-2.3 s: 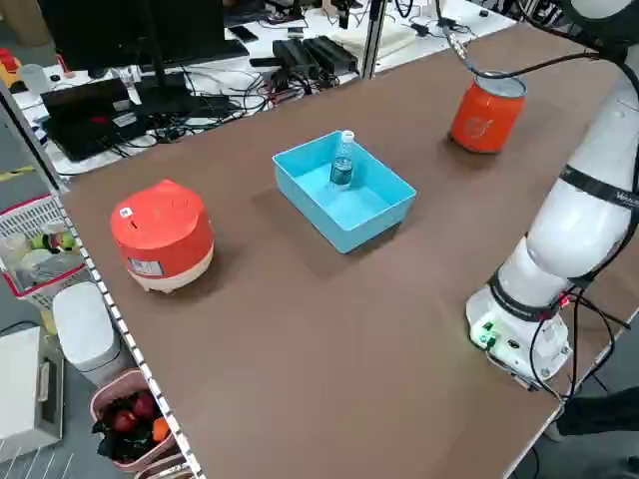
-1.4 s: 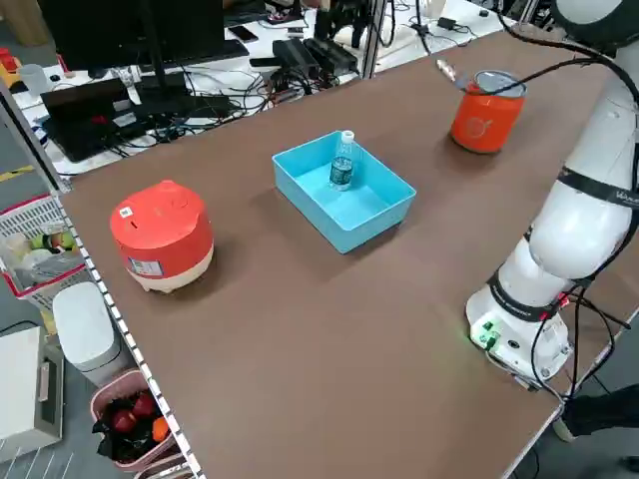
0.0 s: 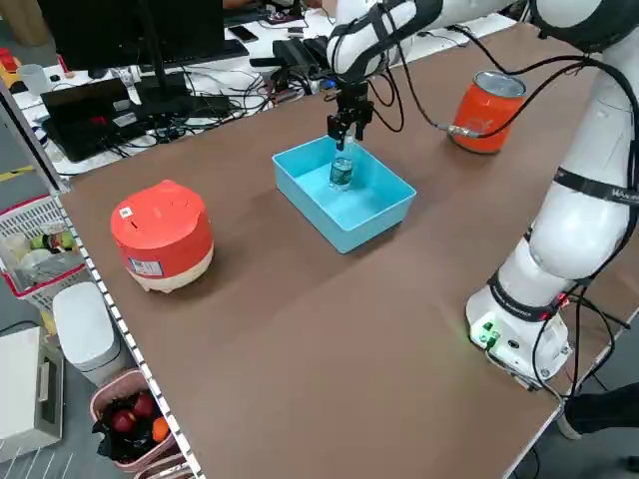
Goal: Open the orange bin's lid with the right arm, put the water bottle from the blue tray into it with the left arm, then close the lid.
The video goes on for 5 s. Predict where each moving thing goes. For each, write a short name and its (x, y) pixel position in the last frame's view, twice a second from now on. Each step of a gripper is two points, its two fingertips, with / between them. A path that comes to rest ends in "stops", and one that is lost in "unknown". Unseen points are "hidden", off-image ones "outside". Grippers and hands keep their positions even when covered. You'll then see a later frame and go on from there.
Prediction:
clear water bottle: (342, 162) (342, 160) (340, 152) (337, 136) (338, 123) (364, 104) (397, 83) (426, 70) (450, 67) (475, 64) (492, 63)
round gray bin lid: (500, 84) (500, 84) (500, 84) (500, 84) (500, 84) (504, 79) (508, 73) stops
left gripper: (339, 149)/(359, 140) (341, 147)/(356, 140) (340, 139)/(351, 133) (337, 121)/(349, 115) (338, 107)/(350, 102) (366, 85)/(376, 80) (401, 62)/(407, 56) (432, 47)/(436, 41) (458, 44)/(461, 39) (483, 42)/(485, 37) (500, 42)/(502, 36)
right gripper: outside outside (500, 77)/(504, 78) (491, 86)/(496, 87) (490, 85)/(495, 86) outside outside outside outside outside outside

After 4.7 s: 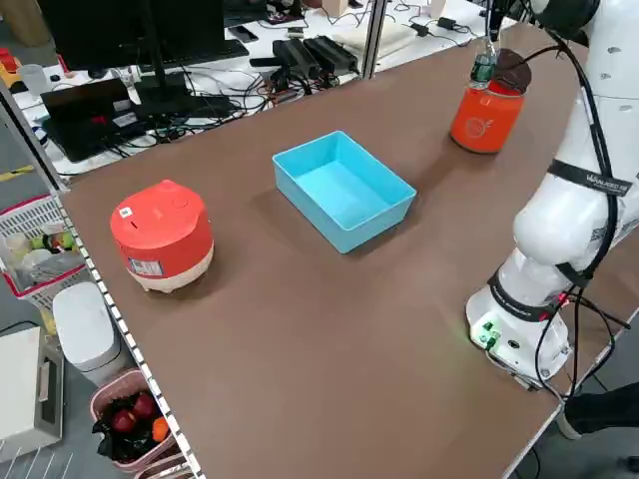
round gray bin lid: (510, 69) (510, 69) (510, 69) (510, 69) (510, 69) (510, 69) (509, 70) (506, 76) (502, 82) stops
left gripper: (493, 41)/(495, 36) (504, 42)/(507, 37) (506, 45)/(509, 38) (502, 48)/(506, 41) (450, 41)/(459, 33) (398, 35)/(411, 25) (356, 29)/(374, 19) (355, 27)/(374, 16) (353, 24)/(374, 14) stops

